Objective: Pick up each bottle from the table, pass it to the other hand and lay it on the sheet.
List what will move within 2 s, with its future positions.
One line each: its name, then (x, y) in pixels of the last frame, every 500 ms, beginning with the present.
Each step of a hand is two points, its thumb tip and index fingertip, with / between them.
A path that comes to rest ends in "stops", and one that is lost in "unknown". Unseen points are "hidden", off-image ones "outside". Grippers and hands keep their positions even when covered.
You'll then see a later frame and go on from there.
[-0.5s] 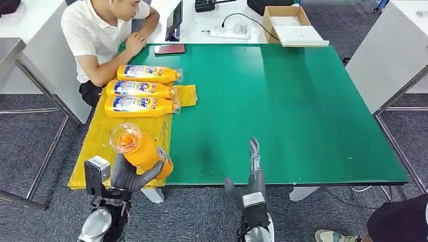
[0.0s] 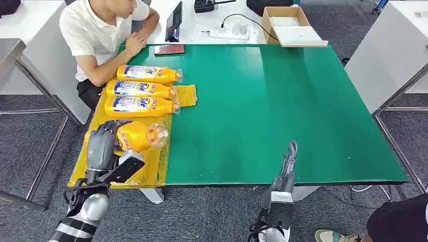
orange detergent bottle: (125, 137) (128, 136) (137, 140) (144, 141) (153, 144)
left robot hand: (124, 151)/(130, 122) (136, 150)/(138, 122) (144, 150)/(147, 126) (153, 148)/(157, 126) (163, 150)/(171, 126)
right robot hand: (265, 194)/(292, 143) (261, 191)/(287, 138) (248, 188)/(269, 137) (242, 187)/(260, 139) (242, 189)/(259, 142)
bystander's hand: outside (409, 148)/(389, 158) (420, 134)/(402, 141) outside outside

